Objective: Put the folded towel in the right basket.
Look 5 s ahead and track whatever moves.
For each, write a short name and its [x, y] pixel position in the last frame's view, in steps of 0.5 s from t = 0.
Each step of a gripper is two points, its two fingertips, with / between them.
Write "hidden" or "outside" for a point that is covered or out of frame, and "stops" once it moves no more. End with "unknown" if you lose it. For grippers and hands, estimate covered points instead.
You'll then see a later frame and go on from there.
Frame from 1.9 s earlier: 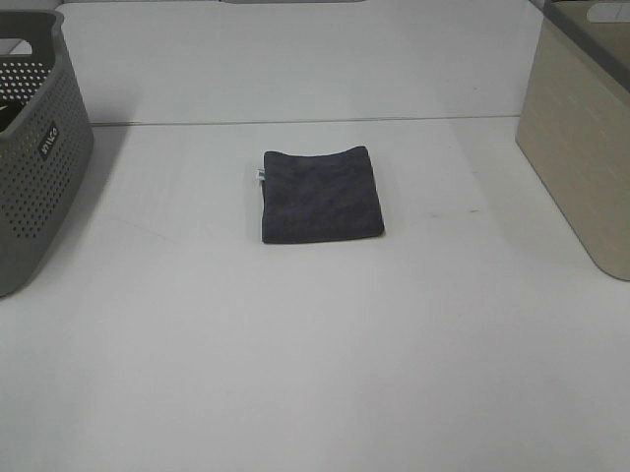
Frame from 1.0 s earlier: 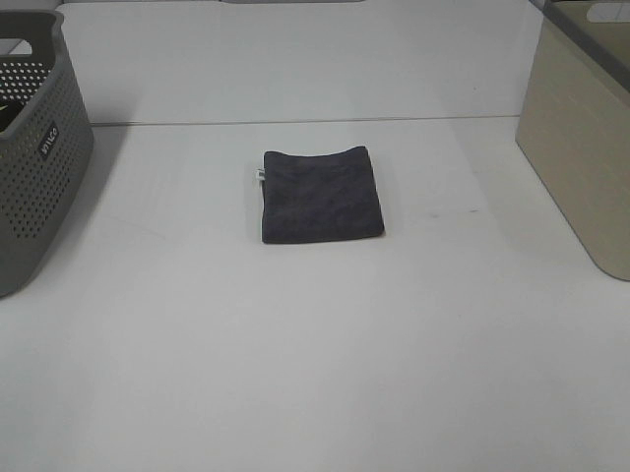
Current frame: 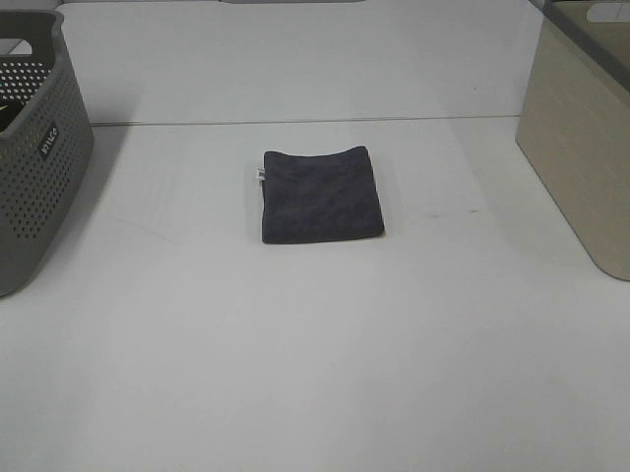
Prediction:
black robot gripper: outside outside outside outside outside outside [600, 39]/[628, 56] [459, 61]/[519, 79] [388, 105]/[444, 124] [360, 146]/[410, 164] [344, 174]/[384, 189]

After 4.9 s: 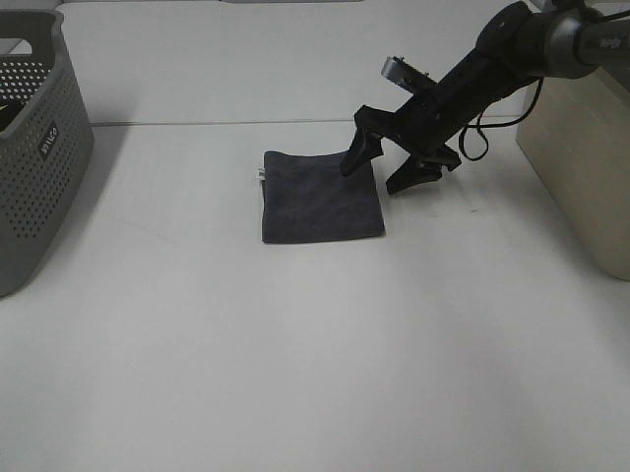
dark grey folded towel: [321, 196] [321, 190] [322, 184] [384, 90] [501, 17] hidden hidden hidden hidden hidden hidden
black robot gripper: [344, 175]/[390, 193] [344, 170]/[369, 177] [344, 164]/[348, 162] [389, 44]/[393, 44] outside outside outside outside outside outside outside

